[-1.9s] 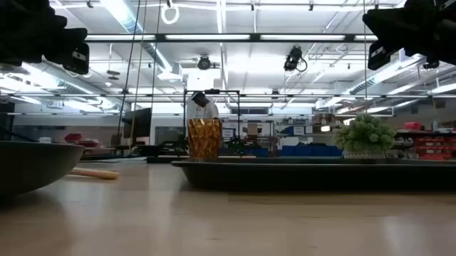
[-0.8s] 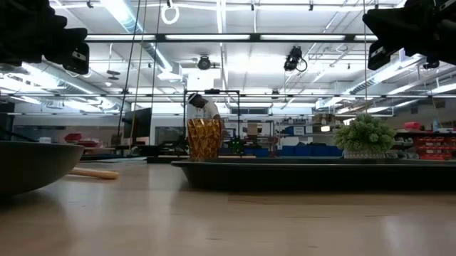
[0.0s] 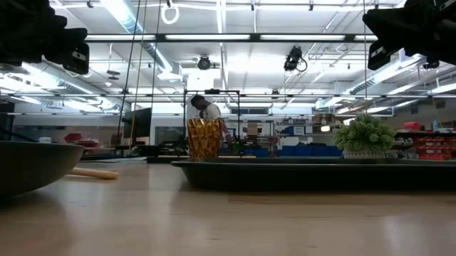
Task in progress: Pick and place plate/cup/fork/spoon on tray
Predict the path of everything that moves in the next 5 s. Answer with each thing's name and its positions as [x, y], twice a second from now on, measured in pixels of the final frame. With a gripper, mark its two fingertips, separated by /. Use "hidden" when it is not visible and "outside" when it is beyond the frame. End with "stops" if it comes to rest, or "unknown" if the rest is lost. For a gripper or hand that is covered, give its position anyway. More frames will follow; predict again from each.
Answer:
left gripper: [67, 20]/[87, 31] [67, 20]/[87, 31] [68, 11]/[87, 31] [87, 18]/[100, 36] [99, 20]/[108, 38] [87, 10]/[99, 23] [71, 5]/[83, 6] [101, 31]/[106, 39] [121, 59]/[120, 67] [124, 67]/[123, 73] [127, 76]/[126, 79]
right gripper: [363, 17]/[368, 13] [363, 17]/[368, 13] [362, 18]/[367, 13] [352, 17]/[356, 12] [327, 14]/[330, 9] [279, 11]/[281, 6] [238, 30]/[238, 26] [221, 75]/[218, 70] [214, 108]/[208, 102] [209, 114]/[205, 109] [204, 121]/[202, 117]

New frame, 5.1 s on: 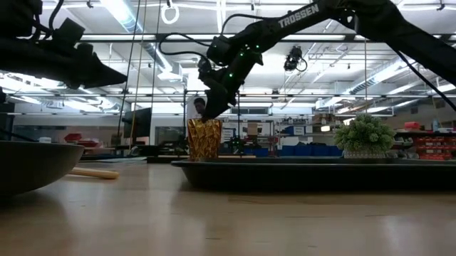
amber textured cup: [204, 141] [204, 141] [204, 141] [208, 139] [215, 130] [229, 116] [260, 119] [317, 122] [346, 130] [369, 137] [367, 140]
right gripper: [203, 122]/[202, 118] [204, 127]/[206, 124] [205, 127]/[207, 124] [212, 124]/[210, 122] [217, 113]/[216, 110] [228, 102]/[229, 99] [259, 105]/[261, 101] [314, 107]/[317, 104] [343, 114]/[347, 112] [366, 120]/[370, 118] [369, 123]/[368, 120]

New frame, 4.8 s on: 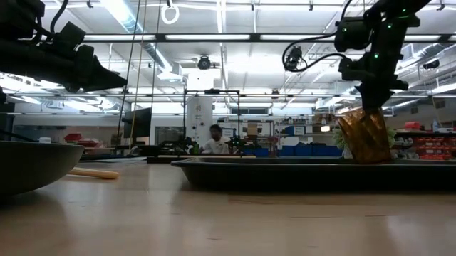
left gripper: [128, 81]/[126, 83] [128, 81]/[126, 83] [128, 81]/[126, 83] [120, 98]/[120, 99] [112, 115]/[114, 114] [102, 131]/[105, 129] [85, 139]/[89, 137] [51, 142]/[58, 139] [15, 150]/[22, 143] [0, 157]/[2, 149] [0, 169]/[0, 161]
right gripper: [365, 121]/[368, 119] [375, 125]/[368, 121] [373, 126]/[368, 122] [328, 113]/[323, 108] [282, 100]/[278, 95] [245, 92]/[241, 87] [224, 91]/[219, 85] [213, 90]/[209, 83] [209, 89]/[204, 82] [203, 85]/[198, 77] [200, 83]/[196, 74]

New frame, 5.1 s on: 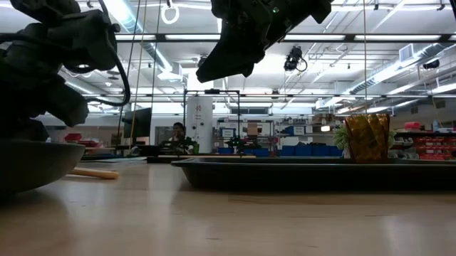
dark round plate: [26, 166] [24, 164] [78, 147] [132, 130] [185, 119] [235, 136] [284, 152] [304, 159] [304, 159] [304, 159] [309, 159]
left gripper: [0, 169]/[0, 164] [0, 166]/[0, 164] [61, 148]/[62, 146] [121, 130]/[125, 127] [176, 118]/[181, 115] [208, 129]/[212, 127] [240, 141]/[244, 139] [235, 128]/[239, 126] [205, 98]/[209, 96] [175, 68]/[179, 66] [157, 33]/[160, 32]
right gripper: [200, 82]/[196, 74] [200, 82]/[196, 74] [223, 68]/[220, 61] [247, 53]/[243, 47] [266, 41]/[263, 36] [272, 38]/[269, 33] [277, 35]/[275, 31] [279, 50]/[276, 46] [278, 77]/[275, 73] [277, 104]/[273, 100] [292, 139]/[286, 135]

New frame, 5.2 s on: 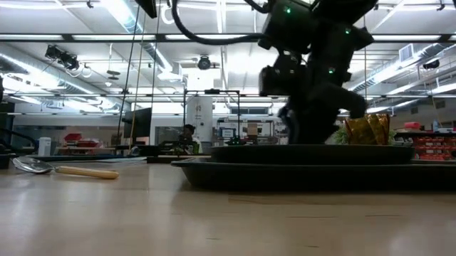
dark round plate: [311, 159] [378, 160] stops
metal fork: [63, 168] [63, 168] [63, 168] [63, 168] [63, 168] [63, 168] [63, 168] [63, 168] [62, 168] [61, 168] [92, 158]
left gripper: [152, 18]/[156, 17] [156, 17]/[160, 16] [169, 24]/[173, 23] [145, 75]/[150, 74] [114, 123]/[124, 123] [95, 146]/[109, 145] [74, 162]/[91, 160] [62, 171]/[78, 168] [61, 173]/[73, 170] [62, 172]/[68, 171] [93, 160]/[97, 158]
right gripper: [303, 155]/[295, 151] [361, 158]/[353, 155] [322, 133]/[316, 130] [271, 98]/[268, 95] [268, 98]/[265, 94] [265, 94]/[261, 91] [262, 90]/[258, 87] [259, 88]/[255, 84] stops

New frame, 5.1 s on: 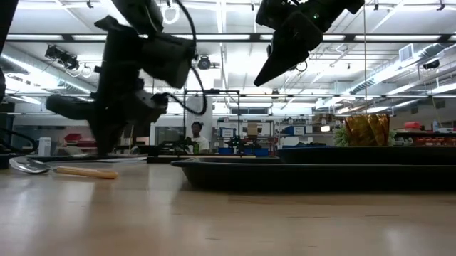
metal fork: [100, 155] [171, 140] [234, 134] [247, 155] [261, 154] [260, 156] [257, 161] [256, 163] [256, 163] [256, 163] hidden
left gripper: [100, 156]/[105, 155] [169, 143]/[172, 140] [232, 139]/[237, 135] [246, 161]/[251, 156] [261, 158]/[265, 151] [255, 152]/[260, 145] [238, 132]/[247, 124] [235, 134]/[247, 127] [243, 151]/[255, 146] [249, 165]/[260, 163] [249, 167]/[256, 165]
right gripper: [257, 87]/[254, 83] [270, 72]/[267, 68] [281, 50]/[277, 46] [281, 49]/[279, 45] [281, 49]/[279, 45] [280, 49]/[277, 45] stops

